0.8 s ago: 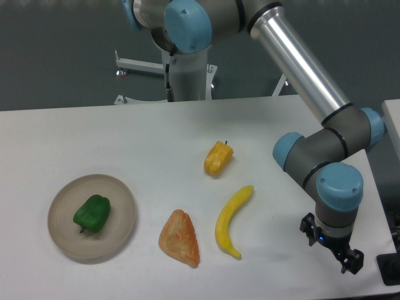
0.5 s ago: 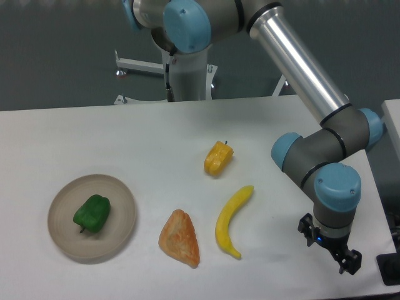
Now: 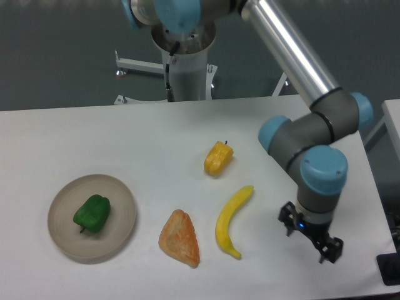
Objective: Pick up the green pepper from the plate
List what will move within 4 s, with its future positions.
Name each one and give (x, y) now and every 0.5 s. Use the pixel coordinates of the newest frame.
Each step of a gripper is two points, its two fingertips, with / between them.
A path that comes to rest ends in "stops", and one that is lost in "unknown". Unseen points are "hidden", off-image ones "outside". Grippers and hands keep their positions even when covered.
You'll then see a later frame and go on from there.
green pepper: (92, 213) (92, 213) (92, 213) (92, 213) (92, 213) (92, 213) (90, 213) (96, 214) (112, 215)
gripper: (324, 260)/(292, 235) (262, 230)/(231, 210) (186, 205)/(154, 192) (133, 201)/(100, 189) (113, 206)/(81, 193) (108, 211)/(77, 198) (102, 211)/(81, 202) (98, 211)/(82, 204) (146, 211)/(131, 204)

